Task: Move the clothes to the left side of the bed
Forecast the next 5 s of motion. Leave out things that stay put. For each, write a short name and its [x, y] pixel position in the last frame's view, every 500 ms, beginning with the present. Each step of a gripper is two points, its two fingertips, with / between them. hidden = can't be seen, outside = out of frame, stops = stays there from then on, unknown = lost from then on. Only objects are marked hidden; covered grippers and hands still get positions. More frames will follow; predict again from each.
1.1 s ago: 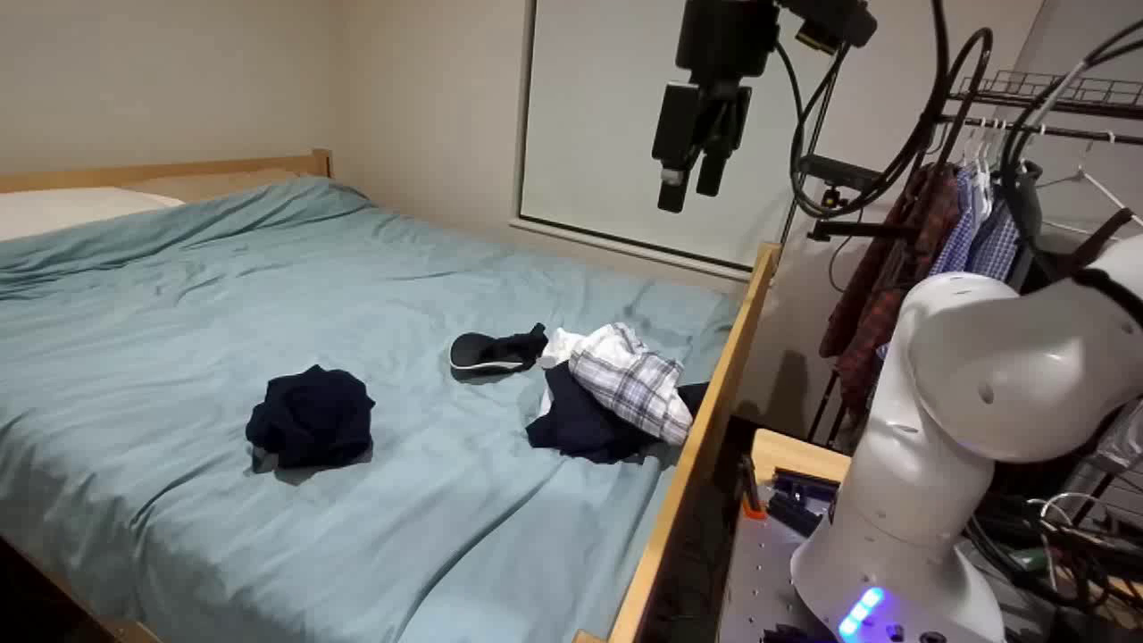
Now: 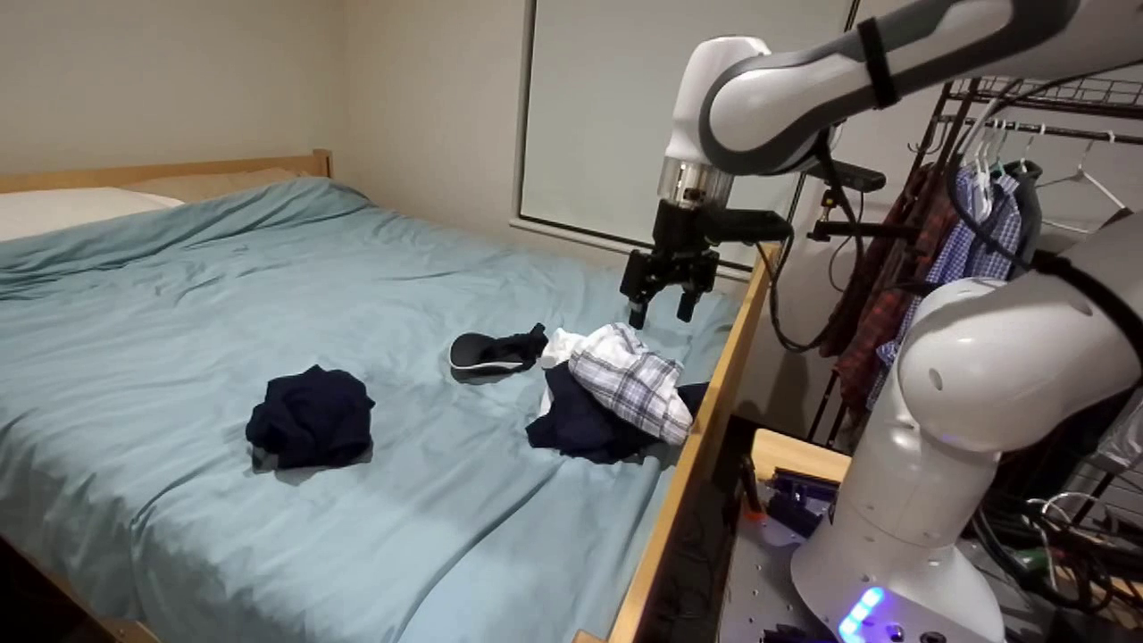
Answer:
white plaid garment: [630, 380] [630, 380] [631, 381] [632, 386] [635, 392] [637, 403] [636, 401] [631, 379] [603, 334] [540, 319] [494, 341]
navy blue garment: [598, 416] [598, 416] [598, 416] [598, 416] [598, 418] [600, 422] [599, 421] [593, 405] [561, 364] [495, 360] [454, 389]
gripper: [682, 320]/[637, 327] [673, 327]/[629, 334] [662, 350]/[622, 357] [627, 365]/[593, 378] [623, 370]/[588, 383] [625, 412]/[594, 424] [610, 414]/[594, 417] [604, 383]/[597, 382] [575, 327]/[569, 325] [486, 315]/[481, 314] [476, 330]/[470, 330]

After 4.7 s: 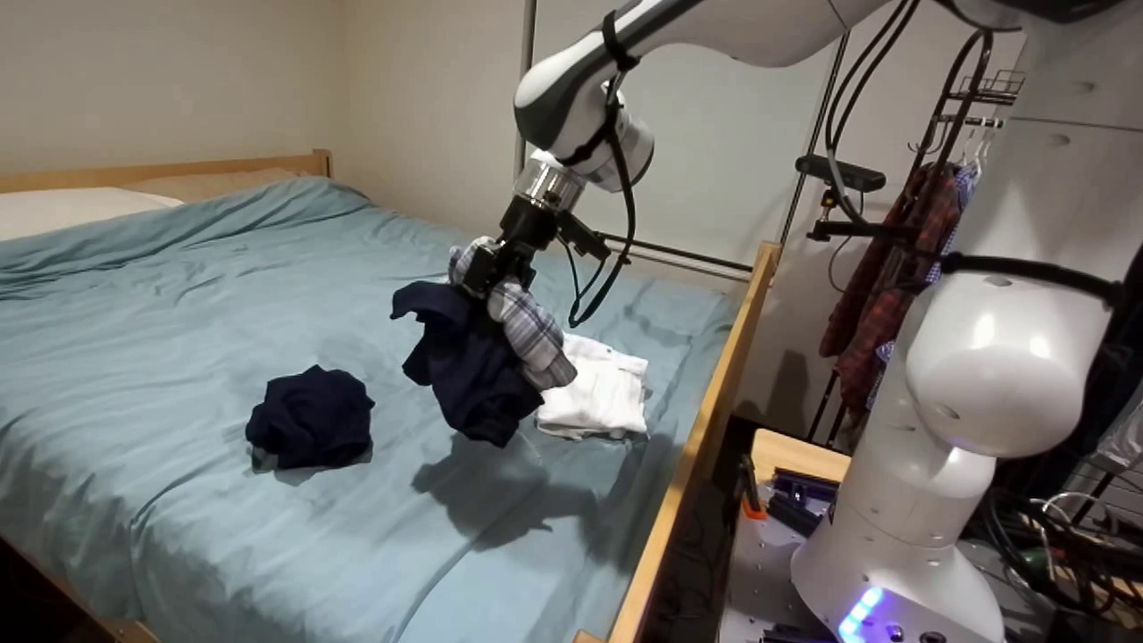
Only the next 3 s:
white plaid garment: [518, 316] [482, 353] [447, 390] [424, 414] [426, 416] [416, 430] [406, 443]
navy blue garment: [471, 361] [445, 404] [418, 446] [404, 478] [414, 486] [413, 498] [413, 509]
gripper: [483, 318]/[477, 317] [438, 350]/[432, 349] [357, 430]/[350, 431] [415, 420]/[412, 422] [402, 414]/[395, 420] [402, 423]/[385, 425] [451, 347]/[431, 353]

